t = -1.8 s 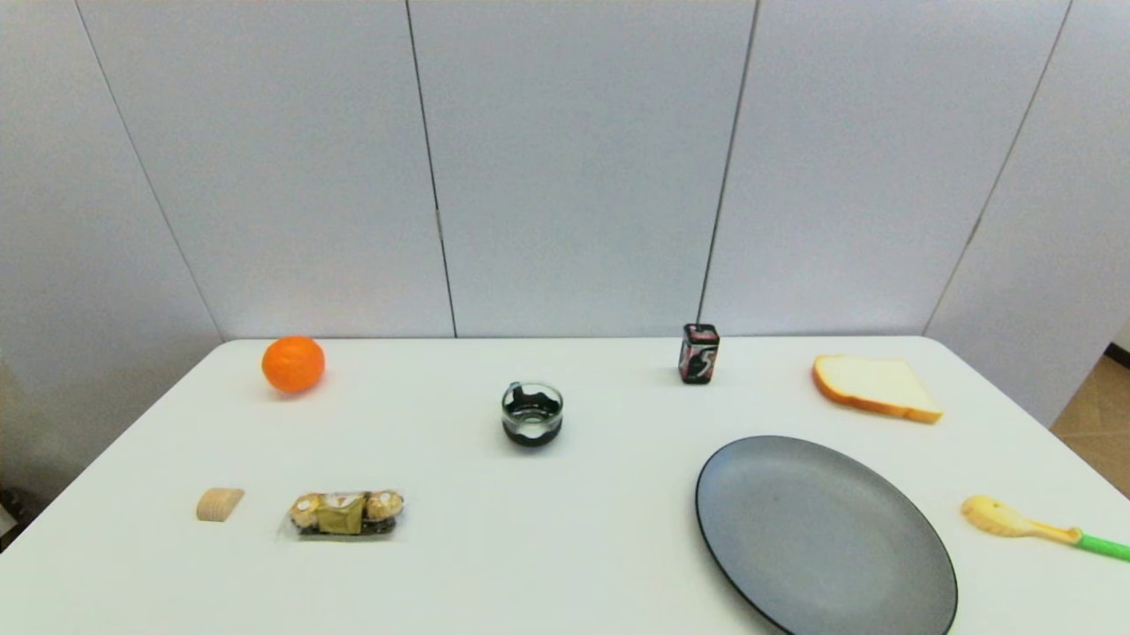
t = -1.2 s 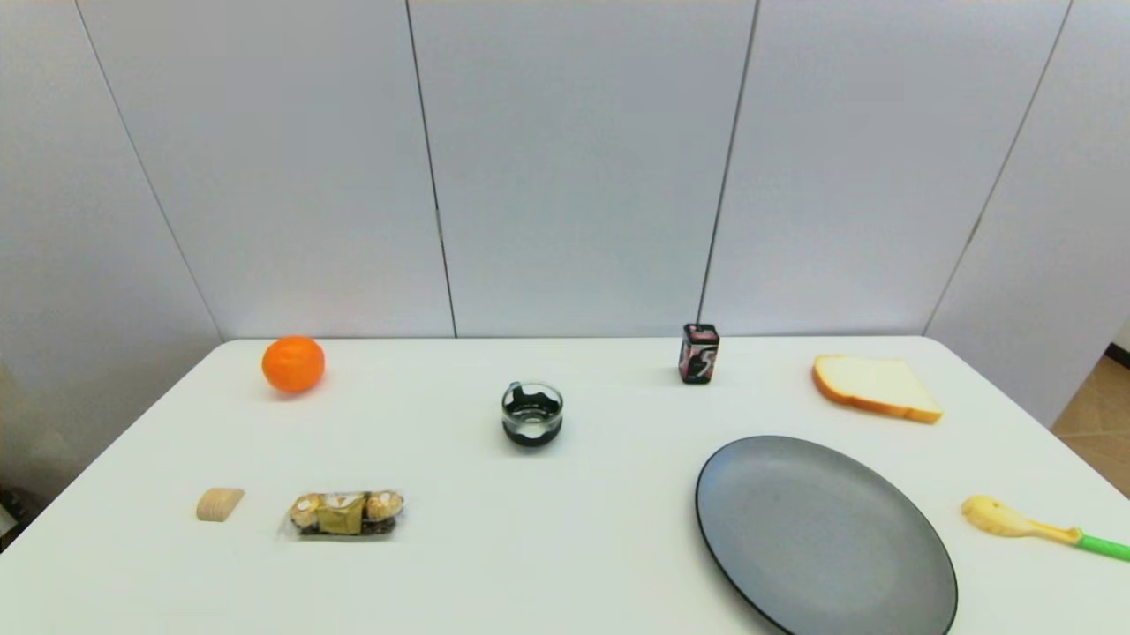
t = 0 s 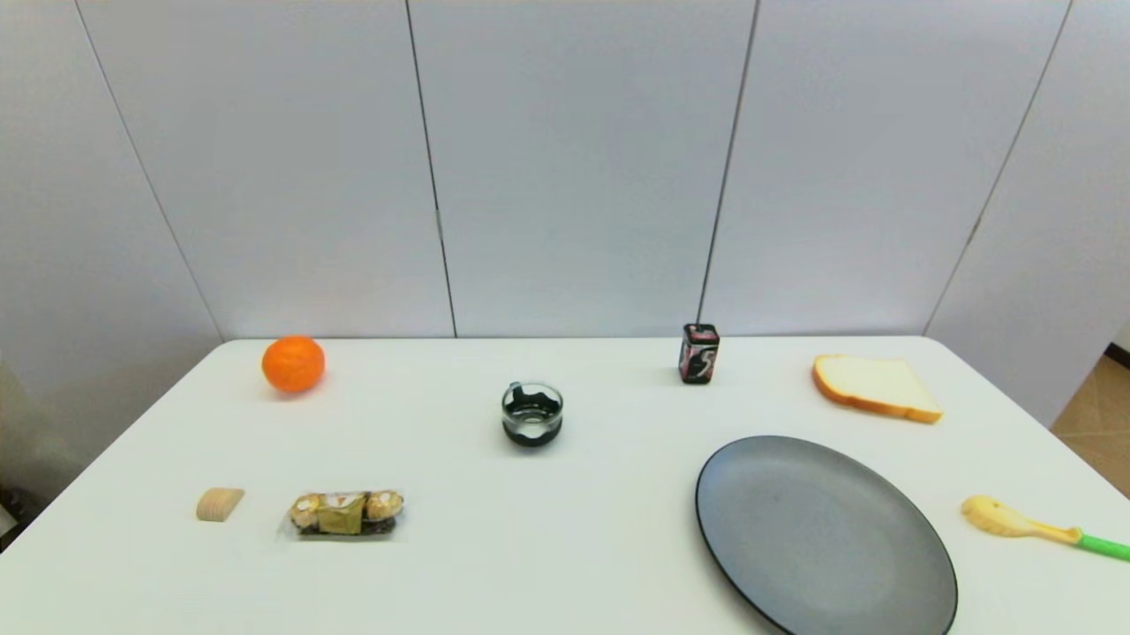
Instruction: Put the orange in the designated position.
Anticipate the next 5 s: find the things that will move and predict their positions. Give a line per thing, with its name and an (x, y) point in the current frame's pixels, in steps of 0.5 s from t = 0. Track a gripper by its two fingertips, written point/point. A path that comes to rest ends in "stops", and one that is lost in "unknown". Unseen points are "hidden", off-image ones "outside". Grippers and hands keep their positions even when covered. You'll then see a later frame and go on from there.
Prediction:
robot's left gripper: outside outside outside outside outside outside outside/(41, 457) (138, 334)/(243, 340) (230, 355)/(308, 356) (245, 358)/(317, 357) (248, 358)/(319, 357)

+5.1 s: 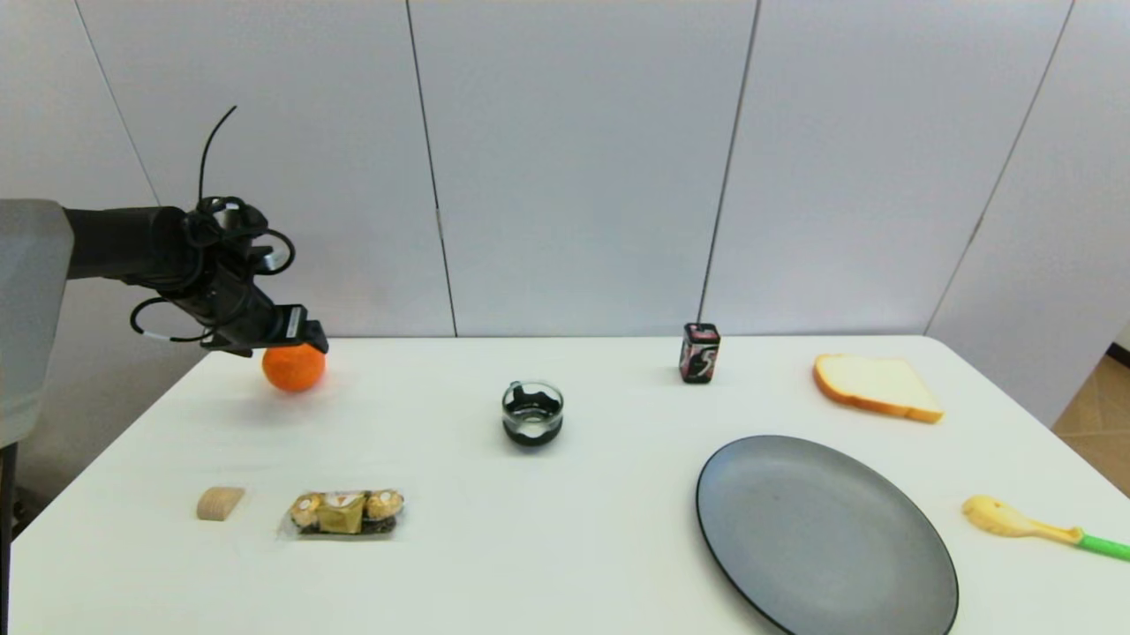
orange: (293, 365) (293, 365) (293, 365) (293, 363) (293, 361) (289, 352) (265, 348) (208, 415) (196, 483) (196, 549) (247, 566)
robot's left gripper: (252, 351)/(323, 351) (258, 354)/(328, 353) (267, 356)/(335, 355) (268, 366)/(335, 365) (272, 364)/(321, 364) (272, 359)/(321, 359) (246, 347)/(303, 351) (181, 412)/(251, 420) (162, 499)/(234, 516) (167, 551)/(237, 574) (228, 554)/(290, 584)

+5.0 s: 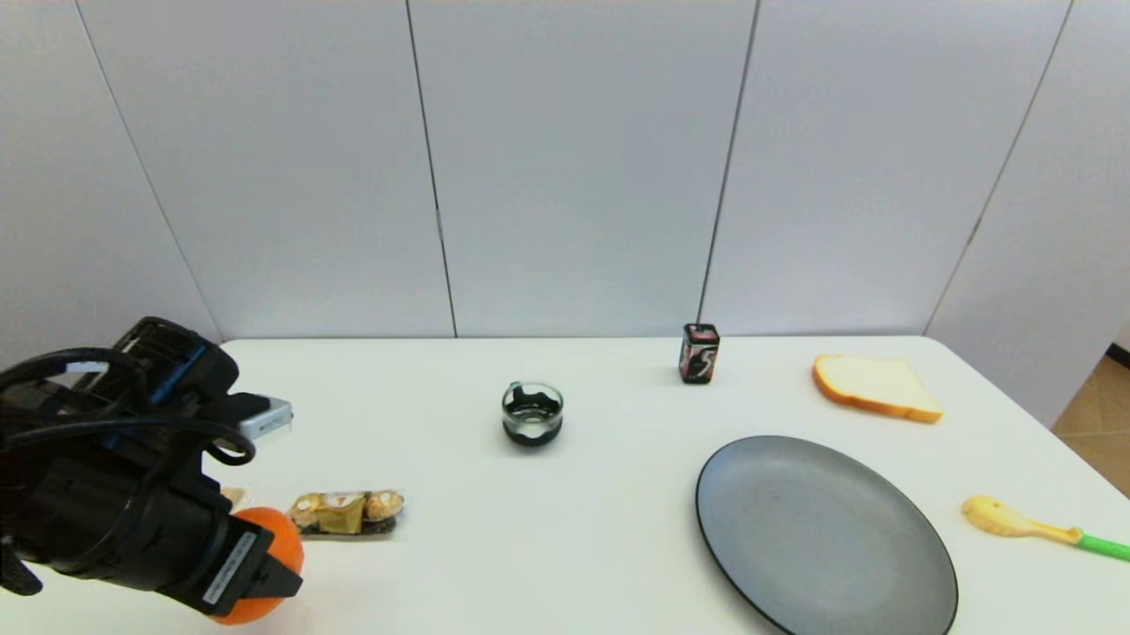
orange: (247, 566) (275, 575) (291, 566) (299, 562) (303, 561) (304, 561) (302, 559) (280, 589) stops
robot's left gripper: (228, 554)/(290, 584) (260, 563)/(317, 594) (277, 557)/(333, 587) (283, 553)/(338, 582) (287, 552)/(342, 581) (287, 552)/(342, 582) (286, 549)/(341, 578) (275, 550)/(340, 586) (269, 553)/(343, 593) (268, 542)/(346, 585) (252, 510)/(336, 552)

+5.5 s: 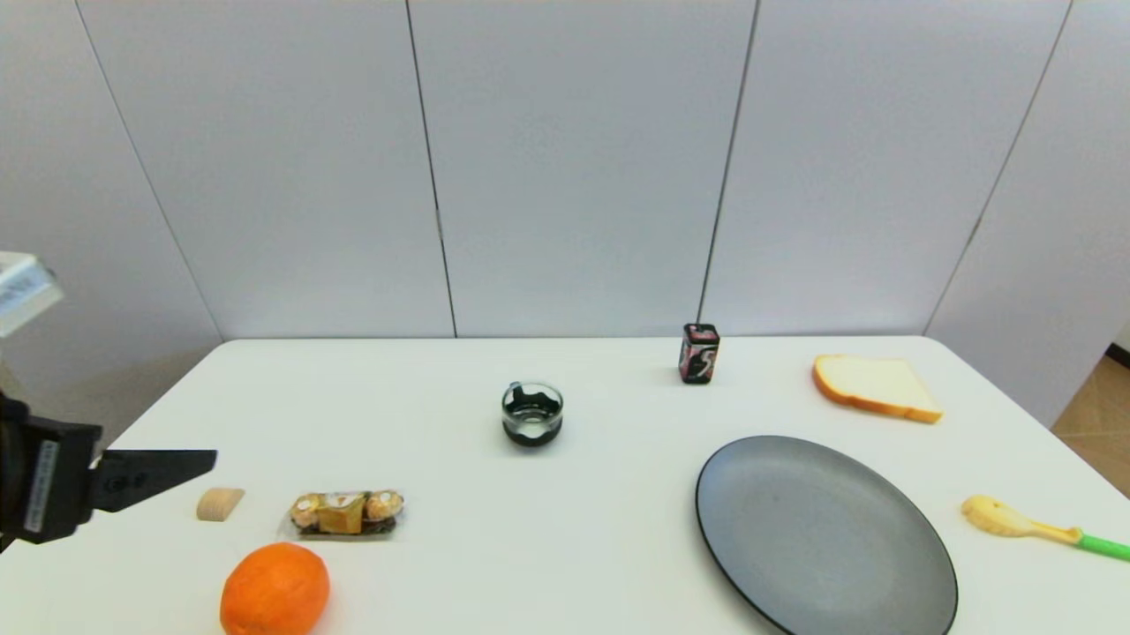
robot's left gripper: (101, 433)/(214, 460) outside/(13, 517) outside outside outside outside stops

